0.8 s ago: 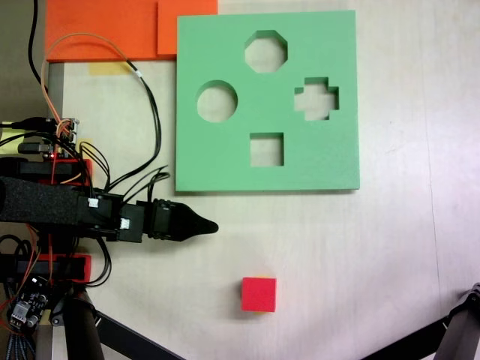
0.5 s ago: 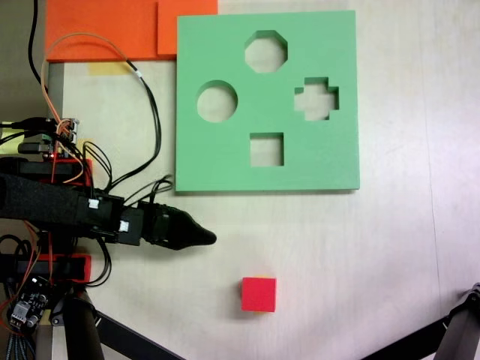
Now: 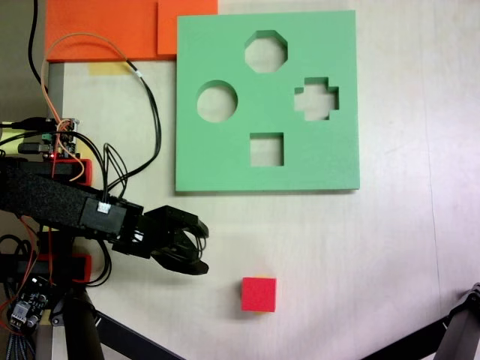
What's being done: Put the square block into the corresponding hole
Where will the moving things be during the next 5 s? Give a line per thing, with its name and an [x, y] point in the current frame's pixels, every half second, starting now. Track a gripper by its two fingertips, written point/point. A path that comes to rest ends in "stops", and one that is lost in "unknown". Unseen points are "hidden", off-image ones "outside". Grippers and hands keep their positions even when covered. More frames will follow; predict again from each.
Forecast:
red square block: [259, 294] [259, 294] hidden hidden hidden [259, 155] [263, 155] [266, 148] stops
black robot gripper: [206, 233]/[206, 269] [238, 241]/[236, 286] [251, 260]/[248, 299] [262, 264]/[257, 299] [262, 209]/[257, 243] [263, 154]/[257, 187] [266, 132]/[261, 165] [267, 128]/[266, 159] [268, 124]/[268, 164] [255, 129]/[261, 189] [242, 188]/[247, 204]

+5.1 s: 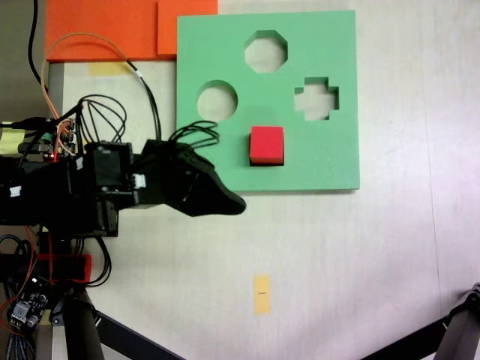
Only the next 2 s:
black robot gripper: [240, 202]/[244, 206] [231, 208]/[233, 210] [221, 213]/[223, 214] [217, 211]/[219, 213] [217, 211]/[219, 213]

